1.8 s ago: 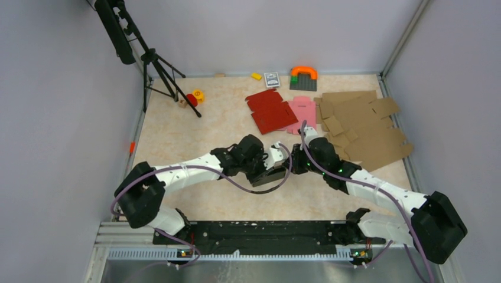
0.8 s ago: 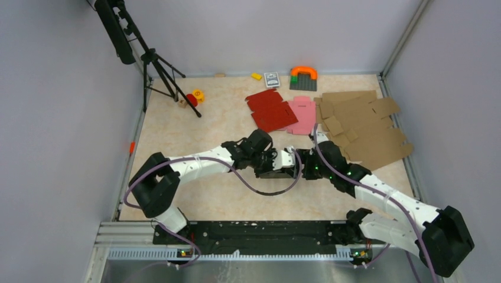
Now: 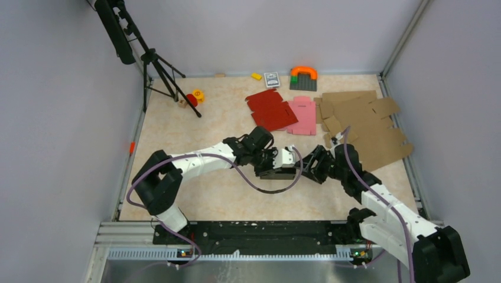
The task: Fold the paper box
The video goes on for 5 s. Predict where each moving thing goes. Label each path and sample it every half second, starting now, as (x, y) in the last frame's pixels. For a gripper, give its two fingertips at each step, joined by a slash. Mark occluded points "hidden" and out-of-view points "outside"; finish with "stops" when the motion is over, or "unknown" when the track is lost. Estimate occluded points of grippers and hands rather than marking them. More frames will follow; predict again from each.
black paper box: (278, 174) (277, 173) (277, 172) (277, 171) (277, 171) (278, 171) (275, 172) (270, 173) (266, 175) stops
robot's left gripper: (273, 170)/(273, 175) (272, 170)/(272, 175) (271, 168)/(272, 174) (272, 168)/(272, 172) (272, 167)/(272, 171) (273, 168)/(274, 172) (275, 170)/(275, 174) (264, 169)/(264, 173) (261, 170)/(260, 174) stops
robot's right gripper: (294, 164)/(301, 172) (292, 168)/(295, 172) (292, 170)/(294, 172) (292, 168)/(296, 172) (292, 162)/(295, 167) (291, 163)/(297, 170) (297, 151)/(308, 153) (287, 180)/(294, 171) (279, 176)/(285, 165) (275, 181)/(279, 169) (270, 180)/(274, 169)

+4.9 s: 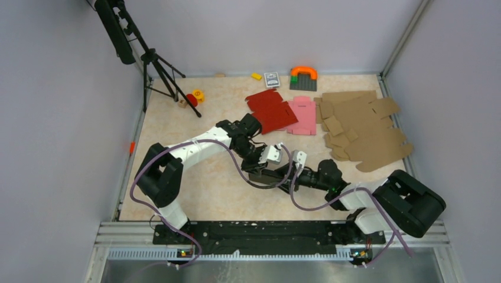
robot's left gripper: (262, 172)/(261, 176) (262, 172)/(261, 176) (263, 171)/(262, 175) (262, 171)/(262, 175) (263, 168)/(262, 174) (264, 168)/(263, 172) (264, 169)/(263, 172) (264, 169)/(263, 172) (264, 169)/(263, 172) (265, 167)/(264, 176) (259, 159)/(262, 172)
robot's right gripper: (270, 181)/(274, 170) (278, 168)/(287, 162) (280, 169)/(285, 174) (280, 171)/(285, 176) (280, 173)/(284, 176) (280, 171)/(283, 175) (282, 169)/(285, 172) (281, 170)/(286, 175) (283, 171)/(284, 172) (283, 167)/(284, 168) (284, 166)/(285, 166)

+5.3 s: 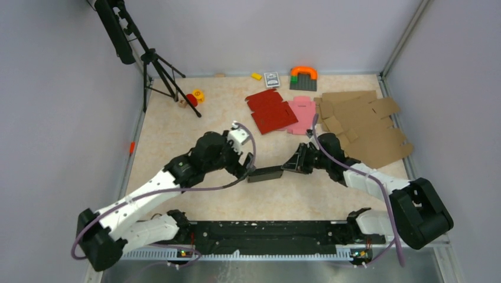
robot's left gripper: (240, 152)/(255, 167) (226, 163)/(245, 164) (218, 163)/(235, 159) (220, 168)/(237, 165) (219, 169)/(236, 166) (218, 169)/(236, 167) (219, 170)/(237, 168) (223, 162)/(238, 168) (234, 149)/(240, 159) (243, 158)/(246, 170) (247, 155)/(250, 164)
robot's right gripper: (282, 167)/(284, 168) (281, 160)/(290, 160) (274, 172)/(278, 155) (275, 179)/(273, 161) (276, 184)/(273, 171) (275, 181)/(272, 170) (275, 179)/(274, 173) (278, 180)/(277, 174) (280, 186)/(280, 181) stops

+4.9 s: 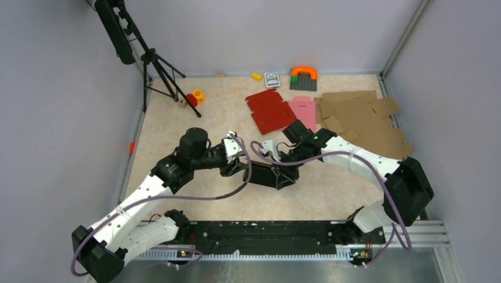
robot's left gripper: (247, 156)/(249, 166) (251, 151)/(253, 161) (249, 153)/(251, 160) (250, 156)/(250, 156) (252, 149)/(254, 153) (240, 151)/(245, 159) (242, 152)/(246, 159) (251, 153)/(253, 159) (252, 156)/(252, 156) stops
robot's right gripper: (277, 187)/(277, 183) (276, 186)/(276, 181) (276, 186)/(276, 181) (275, 183)/(276, 179) (274, 178)/(275, 173) (275, 180)/(276, 175) (276, 185)/(277, 180) (278, 188)/(279, 183) (276, 185)/(277, 180) stops

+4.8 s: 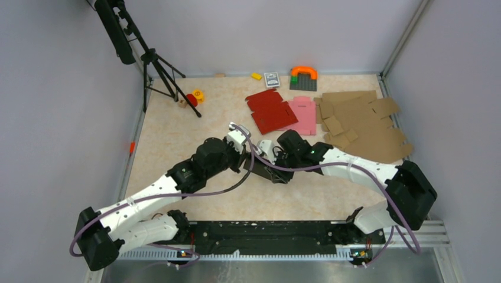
black paper box: (261, 167) (261, 174) (259, 178) (261, 181) (264, 182) (266, 182) (268, 181) (269, 178) (263, 180) (263, 183) (264, 184)
robot's left gripper: (250, 153)/(250, 153) (250, 152)/(250, 152) (238, 161)/(240, 164) (244, 165)/(246, 168) (249, 167)/(250, 169) (253, 169)/(253, 169) (255, 168)/(255, 168) (258, 169)/(258, 169) (245, 163)/(250, 169) (250, 171)/(252, 177) (252, 172)/(254, 178)
robot's right gripper: (273, 180)/(275, 176) (274, 185)/(275, 180) (272, 191)/(273, 186) (273, 195)/(274, 190) (276, 197)/(277, 192) (279, 194)/(280, 190) (280, 191)/(281, 186) (276, 186)/(278, 181) (274, 192)/(275, 187) (275, 196)/(276, 191) (277, 197)/(278, 192)

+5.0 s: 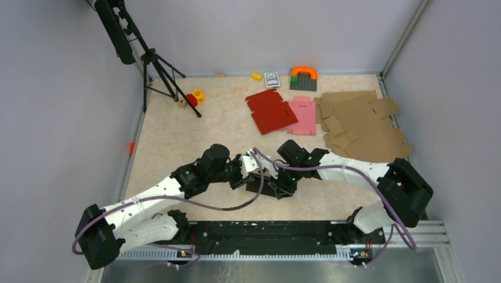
robot's left gripper: (252, 172)/(254, 178) (252, 170)/(255, 178) (250, 168)/(253, 175) (254, 172)/(254, 172) (252, 168)/(253, 168) (250, 165)/(252, 168) stops
robot's right gripper: (277, 197)/(278, 192) (278, 197)/(278, 192) (277, 196)/(277, 192) (279, 197)/(279, 192) (277, 193)/(278, 189) (276, 192)/(277, 187) stops

